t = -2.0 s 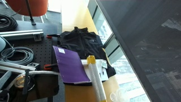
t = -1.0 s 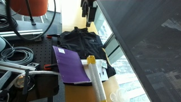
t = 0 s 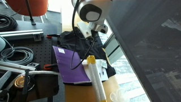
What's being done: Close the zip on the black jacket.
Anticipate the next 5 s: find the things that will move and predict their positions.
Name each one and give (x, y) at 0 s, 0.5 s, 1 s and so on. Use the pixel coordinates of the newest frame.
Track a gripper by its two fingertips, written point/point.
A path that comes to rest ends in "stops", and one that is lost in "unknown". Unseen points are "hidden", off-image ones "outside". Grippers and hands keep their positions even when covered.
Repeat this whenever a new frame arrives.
gripper: (90, 48)/(85, 41) (86, 51)/(82, 44) (90, 54)/(85, 47) (89, 54)/(85, 47) (89, 54)/(84, 48) (88, 54)/(85, 47) (88, 54)/(84, 47) (88, 54)/(84, 48) (86, 55)/(84, 52) (87, 54)/(87, 53) (86, 52)/(86, 52)

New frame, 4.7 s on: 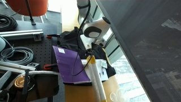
black zipper pull: (86, 55) (86, 52) (85, 45) (84, 39) (82, 33) (81, 29) (81, 27) (81, 27) (81, 27) (81, 28) (81, 29)
gripper: (87, 53)/(87, 53) (86, 51)/(86, 51) (85, 45)/(85, 45) (83, 40)/(83, 40) (80, 35)/(80, 35) (79, 30)/(79, 30) (78, 27)/(78, 26) (78, 26)/(78, 26) (78, 26)/(78, 25) (78, 27)/(78, 27) (79, 32)/(78, 30)

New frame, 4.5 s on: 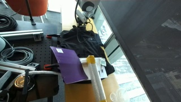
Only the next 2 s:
gripper: (78, 28)/(78, 27) (80, 32)/(78, 30) (86, 39)/(82, 33) (92, 41)/(86, 33) (92, 36)/(87, 27)

